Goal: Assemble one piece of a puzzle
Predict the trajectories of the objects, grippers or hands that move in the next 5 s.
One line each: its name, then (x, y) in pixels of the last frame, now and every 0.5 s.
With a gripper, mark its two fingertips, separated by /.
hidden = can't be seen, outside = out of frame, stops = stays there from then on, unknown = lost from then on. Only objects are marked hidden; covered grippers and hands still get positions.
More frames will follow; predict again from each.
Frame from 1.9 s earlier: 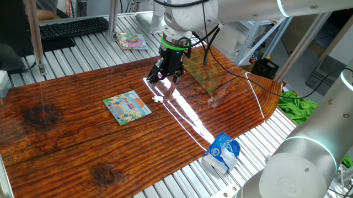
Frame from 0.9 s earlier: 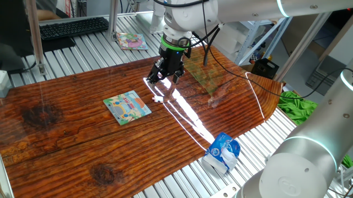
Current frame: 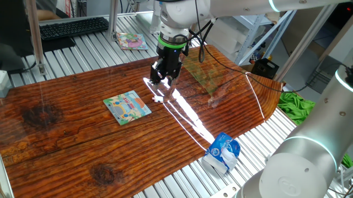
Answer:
gripper: (156, 90)/(169, 85) (161, 89)/(164, 88) (163, 89)/(163, 89) (163, 90)/(163, 90) (164, 91)/(164, 91) (162, 93)/(162, 93) (162, 92)/(162, 92) (160, 90)/(160, 90) stops

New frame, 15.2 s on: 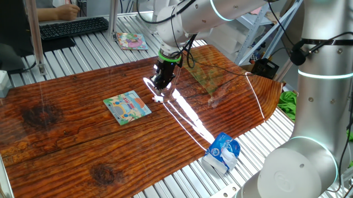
gripper: (158, 94)/(158, 94) (158, 96)/(159, 95) (156, 97)/(163, 95) (156, 98)/(163, 97) (153, 99)/(164, 97) (153, 100)/(164, 98) (153, 100)/(164, 98) (154, 101)/(165, 99) stops

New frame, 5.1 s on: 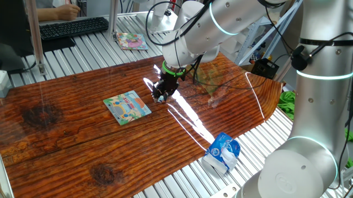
small white puzzle piece: (160, 98) (159, 97) (154, 95) (148, 94) (141, 93) (134, 93) (131, 95) stops
gripper: (156, 101)/(164, 99) (155, 100)/(162, 98) (150, 98)/(157, 96) (142, 96)/(150, 95) (136, 96)/(144, 94) (129, 96)/(137, 94) (127, 97)/(135, 95) stops

